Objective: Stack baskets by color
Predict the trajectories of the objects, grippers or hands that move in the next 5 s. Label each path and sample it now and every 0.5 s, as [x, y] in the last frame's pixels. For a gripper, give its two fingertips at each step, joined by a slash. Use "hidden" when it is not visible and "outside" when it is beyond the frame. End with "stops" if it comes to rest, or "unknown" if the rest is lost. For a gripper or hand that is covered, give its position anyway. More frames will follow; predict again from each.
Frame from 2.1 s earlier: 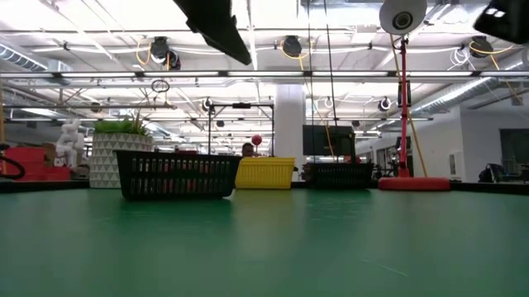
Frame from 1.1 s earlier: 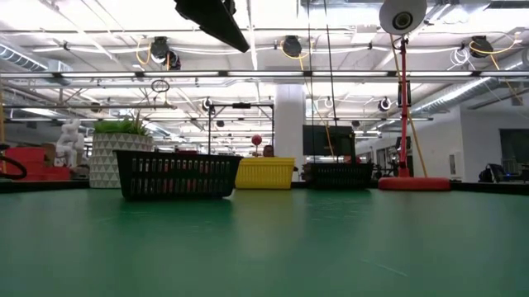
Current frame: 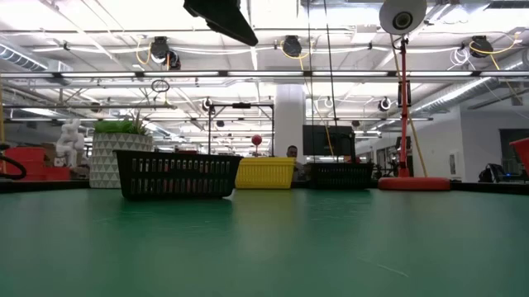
red plastic basket: [524, 157] [520, 156] [515, 156] [511, 155] [462, 139] [413, 123] [365, 106] [361, 116] [360, 120] stops
robot's left gripper: [256, 44]/[252, 38] [256, 43]/[253, 38] [259, 40]/[256, 35] [259, 40]/[256, 35] [270, 28]/[268, 21] outside [315, 7]/outside [343, 46]/[347, 40] [355, 78]/[360, 77] [349, 96]/[350, 97] [346, 99]/[346, 99]
robot's right gripper: outside outside outside outside outside [428, 91]/[427, 91] [392, 95]/[392, 96] [387, 109]/[387, 109] stops

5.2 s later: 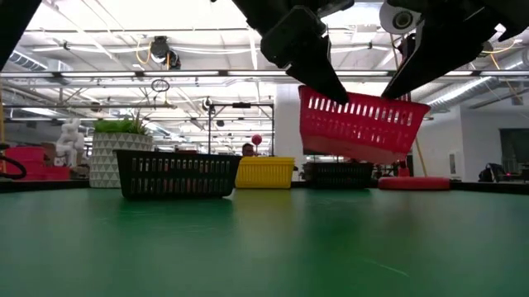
red plastic basket: [361, 125] [360, 119] [360, 117] [363, 115] [358, 115] [351, 115] [344, 115] [333, 115] [333, 115] [333, 113] [300, 87]
robot's left gripper: [344, 101]/[344, 101] [344, 97]/[344, 97] [345, 92]/[345, 92] [349, 89]/[349, 89] [351, 86]/[353, 84] [342, 54]/[345, 47] [347, 61]/[350, 57] [345, 97]/[347, 96] [340, 104]/[341, 103] [340, 104]/[340, 104] [307, 92]/[307, 92]
robot's right gripper: [384, 99]/[382, 101] [410, 68]/[398, 77] [418, 86]/[407, 90] [403, 109]/[398, 109] [396, 106]/[396, 106] [389, 118]/[389, 118] [387, 116]/[387, 116] [372, 113]/[372, 113] [370, 112]/[370, 112] [370, 112]/[370, 112] [383, 57]/[375, 66]

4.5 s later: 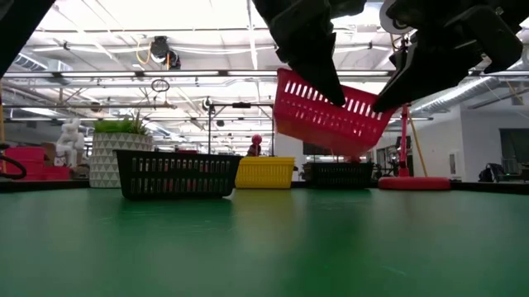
red plastic basket: [333, 113] [300, 87] [268, 61] [237, 70] [214, 103] [202, 115] [197, 125] [193, 137] [193, 142] [193, 148] [193, 152]
robot's left gripper: [340, 104]/[340, 104] [307, 92]/[307, 92] [273, 46]/[273, 46] [246, 57]/[246, 57] [221, 96]/[221, 96] [206, 113]/[206, 114] [202, 124]/[202, 124] [200, 133]/[199, 133] [199, 136]/[198, 136] [198, 145]/[198, 145] [200, 147]/[199, 148]
robot's right gripper: [370, 112]/[370, 112] [383, 57]/[375, 66] [413, 35]/[397, 46] [425, 28]/[406, 41] stops

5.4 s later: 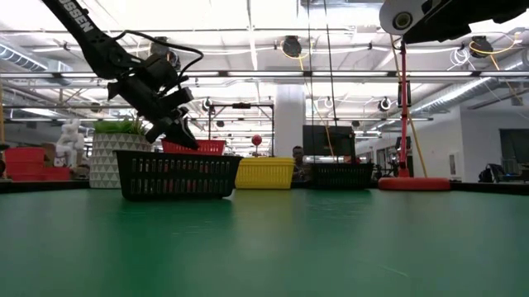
red plastic basket: [193, 152] [192, 162] [192, 171] stops
robot's left gripper: [200, 147]/[199, 148] [198, 148]/[197, 150] [202, 135]/[202, 137] [199, 116]/[201, 115] [191, 77]/[191, 75] [166, 26]/[166, 25] [163, 0]/outside [162, 1]/outside [161, 5]/[159, 3] stops
robot's right gripper: [424, 27]/[405, 40] [424, 27]/[405, 40] [424, 27]/[405, 40] [424, 27]/[405, 40] [405, 8]/[390, 26] outside outside/[316, 5] [272, 48]/[273, 52] [220, 95]/[222, 98] [191, 129]/[193, 131] [186, 152]/[188, 150]

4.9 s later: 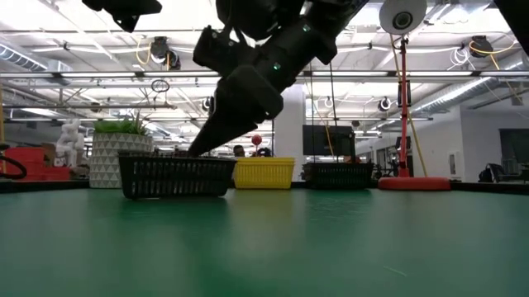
black plastic basket: [176, 176] [175, 176] [174, 176] [177, 170] [196, 144] [234, 87] [281, 51] [326, 39] [351, 41] [360, 50] [369, 58]
robot's right gripper: [187, 153]/[188, 152] [174, 138]/[177, 135] [179, 171]/[181, 165] [179, 166]/[180, 166] [197, 137]/[197, 137] [237, 68]/[237, 68] [291, 33]/[291, 34] [333, 16]/[333, 16] [372, 7]/[371, 8] [399, 31]/[399, 31] [401, 39]/[401, 39]

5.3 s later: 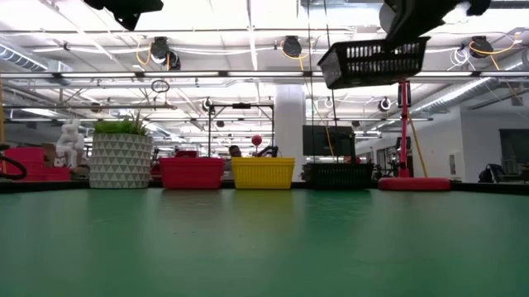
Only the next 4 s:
black plastic basket: [374, 64] [348, 73] [337, 92] [334, 116] [333, 138] [336, 144] [336, 144] [341, 152] [341, 153]
robot's right gripper: [383, 52]/[383, 52] [355, 63]/[355, 63] [341, 82]/[341, 82] [338, 107]/[338, 107] [336, 130]/[336, 130] [339, 137]/[339, 137] [339, 137]/[339, 137] [341, 145]/[341, 145] [342, 154]/[342, 154]

